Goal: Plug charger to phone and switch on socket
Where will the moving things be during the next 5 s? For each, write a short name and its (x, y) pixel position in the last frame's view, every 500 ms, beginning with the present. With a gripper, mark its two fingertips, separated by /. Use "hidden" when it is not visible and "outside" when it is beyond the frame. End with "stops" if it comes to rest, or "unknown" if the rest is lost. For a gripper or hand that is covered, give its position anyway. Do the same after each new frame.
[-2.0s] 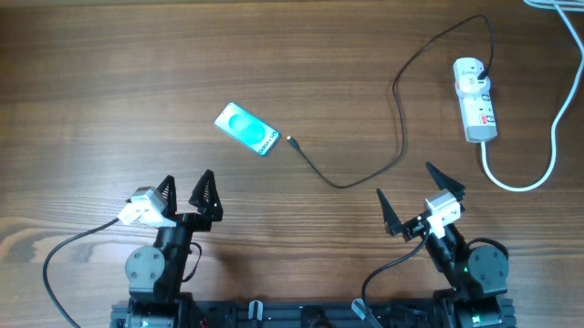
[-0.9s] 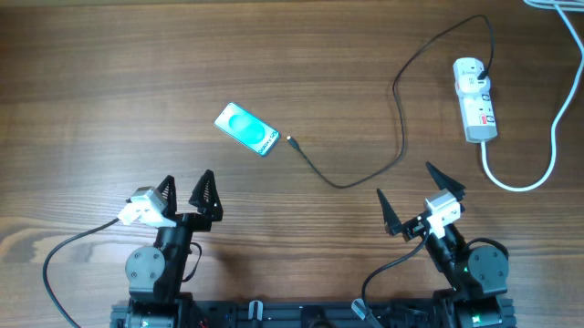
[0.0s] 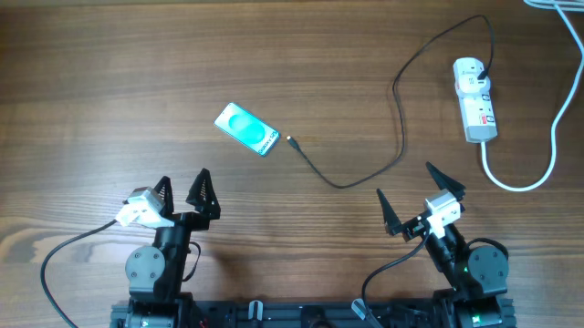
blue-screen smartphone: (247, 129) (247, 129) (247, 129) (247, 129) (247, 129) (247, 130) (246, 131) (240, 132) (242, 134) (252, 143) (255, 145)
robot's left gripper: (168, 178)/(205, 171) (168, 178)/(205, 171) (175, 187)/(211, 177) (154, 121)/(201, 100) (202, 120)/(226, 104) (233, 138)/(266, 116) (233, 148)/(261, 130) (224, 138)/(259, 124) (228, 135)/(255, 125) (242, 147)/(268, 140) (237, 143)/(275, 132)

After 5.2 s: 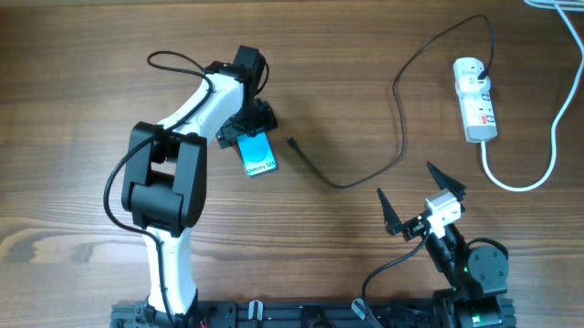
blue-screen smartphone: (255, 145) (254, 147) (253, 149) (254, 149) (254, 149) (253, 149) (251, 146) (248, 143) (245, 136) (244, 133) (245, 130)
robot's left gripper: (234, 143)/(267, 131) (239, 145)/(265, 136) (237, 152)/(266, 141) (241, 151)/(267, 142) (241, 151)/(267, 142) (241, 151)/(267, 142) (247, 151)/(269, 144) (238, 143)/(260, 135) (233, 136)/(255, 125) (234, 133)/(256, 122) (235, 129)/(257, 118)

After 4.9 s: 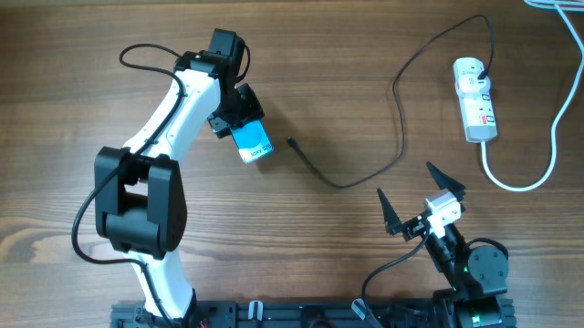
blue-screen smartphone: (245, 130) (248, 131) (255, 131) (262, 130) (269, 132) (275, 136) (277, 138) (279, 141) (279, 144) (273, 150) (277, 114)
robot's left gripper: (234, 130)/(257, 119) (234, 130)/(257, 119) (247, 132)/(268, 120) (253, 130)/(273, 114) (263, 131)/(282, 116) (269, 136)/(290, 122) (268, 139)/(289, 126) (270, 140)/(292, 128) (270, 140)/(292, 128) (269, 137)/(292, 124) (237, 93)/(248, 71)
robot's right gripper: (380, 189)/(425, 164) (380, 189)/(425, 164) (380, 189)/(425, 164) (376, 193)/(421, 161) (364, 87)/(400, 68) (293, 129)/(319, 119) (287, 145)/(313, 140) (285, 148)/(298, 149) (286, 151)/(292, 152) (287, 154)/(288, 155) (305, 108)/(305, 108)

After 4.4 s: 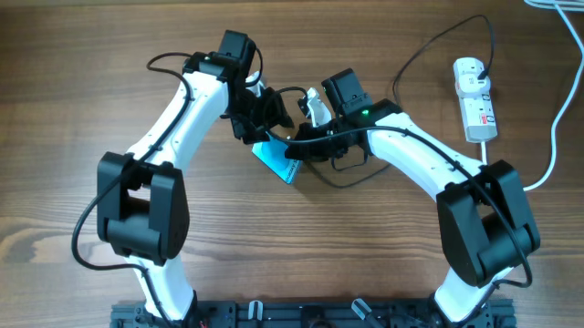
blue-screen smartphone: (273, 155) (276, 119) (279, 83) (269, 86) (255, 83) (248, 79) (250, 74) (254, 69) (255, 65) (249, 65) (251, 79)
robot's left gripper: (272, 138)/(293, 126) (235, 97)/(248, 72) (256, 88)/(270, 74) (252, 82)/(268, 69) (249, 68)/(255, 61) (248, 63)/(253, 53) (248, 68)/(258, 48) (258, 69)/(262, 58) (251, 63)/(255, 54) (249, 51)/(251, 47) (260, 60)/(260, 59)
robot's right gripper: (287, 154)/(288, 155) (302, 113)/(302, 113) (296, 83)/(296, 84) (296, 83)/(296, 83) (268, 89)/(268, 89) (264, 82)/(264, 83) (267, 67)/(267, 68) (277, 56)/(278, 57) (266, 69)/(266, 69) (257, 76)/(258, 77) (259, 83)/(271, 94)

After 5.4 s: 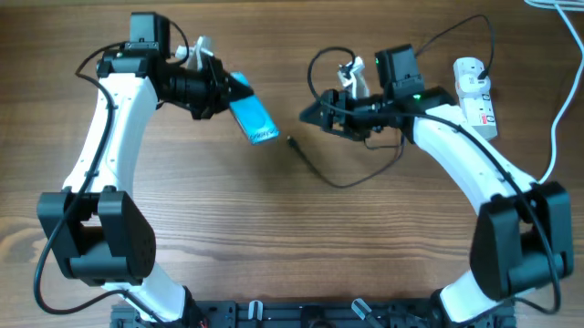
blue-screen smartphone: (250, 108) (255, 124) (265, 121) (258, 114) (237, 101) (232, 93) stops
robot's left gripper: (250, 94)/(251, 94) (258, 112)/(259, 111) (270, 110)/(271, 110) (259, 98)/(259, 97) (237, 88)/(238, 87) (237, 75)/(237, 75) stops
robot's right gripper: (303, 118)/(324, 126) (323, 124)/(351, 125) (326, 155)/(326, 155) (308, 176)/(322, 172) (291, 164)/(314, 146) (291, 161)/(303, 149) (294, 154)/(299, 150) (302, 154)/(303, 153) (298, 160)/(310, 150) (298, 154)/(304, 149) (296, 154)/(301, 150)

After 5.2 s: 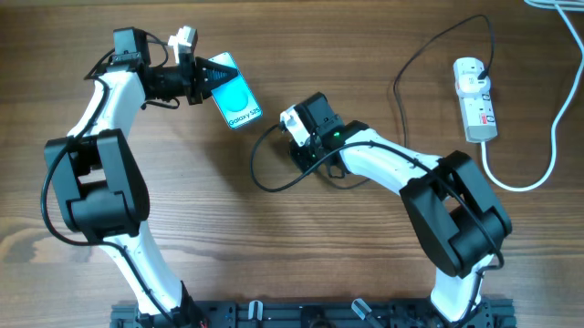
blue-screen smartphone: (233, 90) (233, 90) (235, 88) (255, 92) (267, 88) stops
black charger cable: (402, 117) (399, 119) (389, 127) (384, 118) (384, 114) stops
robot's left gripper: (236, 74)/(236, 74) (236, 73)/(236, 73) (239, 72)/(239, 72) (259, 79)/(259, 78) (272, 74)/(272, 73) (276, 76)/(276, 75) stops
robot's right gripper: (296, 154)/(301, 150) (300, 153)/(300, 153) (295, 170)/(296, 170) (289, 155)/(289, 155) (292, 144)/(292, 144) (290, 140)/(290, 140) stops

